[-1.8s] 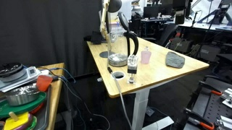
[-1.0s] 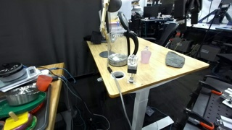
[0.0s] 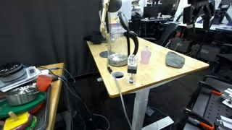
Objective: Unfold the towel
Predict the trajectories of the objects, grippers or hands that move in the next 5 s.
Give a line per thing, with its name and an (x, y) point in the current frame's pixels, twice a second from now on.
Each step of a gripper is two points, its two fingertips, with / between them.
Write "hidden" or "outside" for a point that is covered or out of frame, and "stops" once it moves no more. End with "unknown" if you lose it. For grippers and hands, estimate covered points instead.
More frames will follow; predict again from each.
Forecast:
gripper: (205, 29)/(192, 33) (195, 39)/(181, 42) (199, 48)/(183, 50) (198, 48)/(182, 49) (200, 51)/(182, 52) (199, 58)/(181, 57) (198, 64)/(183, 61) (198, 64)/(183, 61) (197, 64)/(182, 61) (200, 67)/(184, 64) (199, 68)/(184, 64)

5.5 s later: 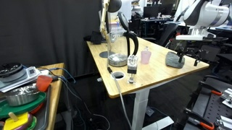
gripper: (195, 66)/(181, 63) (195, 69)/(181, 66) (191, 68)/(181, 66) (189, 68)/(181, 66) (184, 67)/(179, 66) (178, 66)/(178, 66) (178, 66)/(178, 66) (177, 65)/(177, 65) (177, 63)/(177, 63) (176, 59)/(176, 58) (174, 53)/(174, 53)

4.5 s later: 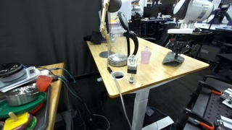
gray towel: (173, 59) (173, 59) (173, 58) (170, 58) (168, 58) (167, 58) stops
gripper: (176, 59)/(176, 59) (175, 53)/(175, 53) (169, 51)/(169, 51) (162, 52)/(162, 52) (158, 52)/(158, 52) (155, 53)/(155, 54) (155, 54)/(155, 54) (155, 55)/(155, 55) (157, 54)/(153, 55) (159, 50)/(150, 53) (162, 46)/(151, 50)

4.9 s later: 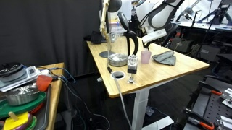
gripper: (160, 46)/(149, 50) (162, 46)/(150, 50) (162, 46)/(151, 50) (170, 46)/(159, 48) (173, 49)/(162, 50) (172, 49)/(162, 50) (172, 49)/(162, 50) (172, 50)/(163, 49) (172, 50)/(164, 49) stops

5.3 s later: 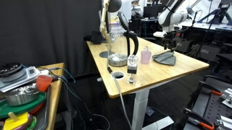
gripper: (172, 52)/(166, 50) (171, 52)/(165, 50) (169, 53)/(165, 51) (169, 54)/(166, 52) (168, 54)/(167, 53) (167, 53)/(167, 53) (168, 52)/(168, 52) (167, 50)/(167, 50) (167, 50)/(166, 50) (168, 48)/(167, 48) (166, 46)/(166, 46)

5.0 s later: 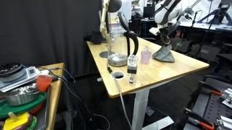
gray towel: (164, 54) (164, 52) (164, 54) (168, 56) (174, 58) (178, 60) (172, 60) stops
gripper: (166, 46)/(166, 46) (166, 43)/(166, 43) (168, 48)/(168, 48) (171, 50)/(171, 50) (181, 52)/(180, 52) (187, 56)/(186, 56) (179, 54)/(178, 54) (178, 53)/(175, 53) (178, 50)/(173, 48) (178, 49)/(174, 47) (180, 46)/(175, 45)

